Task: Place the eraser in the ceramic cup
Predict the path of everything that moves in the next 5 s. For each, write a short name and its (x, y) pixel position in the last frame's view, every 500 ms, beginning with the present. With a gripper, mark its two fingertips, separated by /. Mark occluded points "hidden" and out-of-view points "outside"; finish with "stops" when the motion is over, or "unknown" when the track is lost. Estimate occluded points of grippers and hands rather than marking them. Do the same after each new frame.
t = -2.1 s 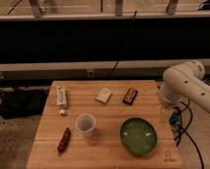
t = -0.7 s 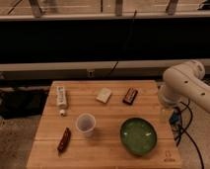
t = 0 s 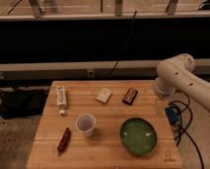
robot's right gripper: (157, 113)/(151, 91) (152, 107)/(146, 87) (148, 104)/(141, 85) (146, 103)/(139, 85) (144, 102)/(137, 85) (144, 102)/(135, 86) (142, 103)/(133, 88) (140, 104)/(130, 89) (140, 105)/(129, 91) (139, 106)/(127, 92) (138, 106)/(125, 93)

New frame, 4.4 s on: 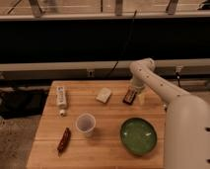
dark rectangular eraser: (130, 96) (130, 96) (130, 96) (130, 96) (130, 96) (130, 97) (130, 97) (127, 97) (122, 95) (116, 95) (110, 96)
robot's right gripper: (139, 106)/(127, 92) (138, 106)/(125, 93) (136, 106)/(124, 93) (135, 106)/(123, 94) (134, 107)/(122, 95) (131, 106)/(123, 97) (127, 102)/(125, 100) (124, 102)/(122, 101) (119, 101)/(118, 99) (113, 100)/(112, 99) (107, 102)/(105, 101)

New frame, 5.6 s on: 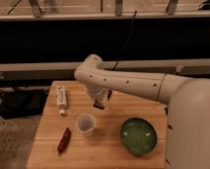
dark rectangular eraser: (102, 99) (97, 103) (91, 110) (89, 112) (88, 113) (87, 115) (87, 116) (87, 117) (87, 118) (87, 119) (87, 120)
robot's right gripper: (100, 106)/(98, 105) (96, 110)/(93, 109) (90, 117)/(88, 116) (88, 119)/(85, 119) (90, 121)/(82, 120) (89, 122)/(81, 120) (89, 123)/(80, 121) (90, 123)/(79, 122) (91, 124)/(78, 123) (93, 125)/(77, 123) (92, 126)/(78, 124)

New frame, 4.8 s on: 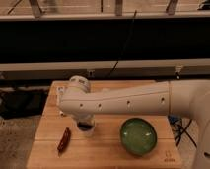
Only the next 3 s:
robot's right gripper: (91, 126)/(79, 124) (93, 126)/(77, 124) (91, 127)/(78, 125) (90, 127)/(80, 125) (89, 127)/(82, 125) (94, 128)/(77, 125) (97, 128)/(75, 124)

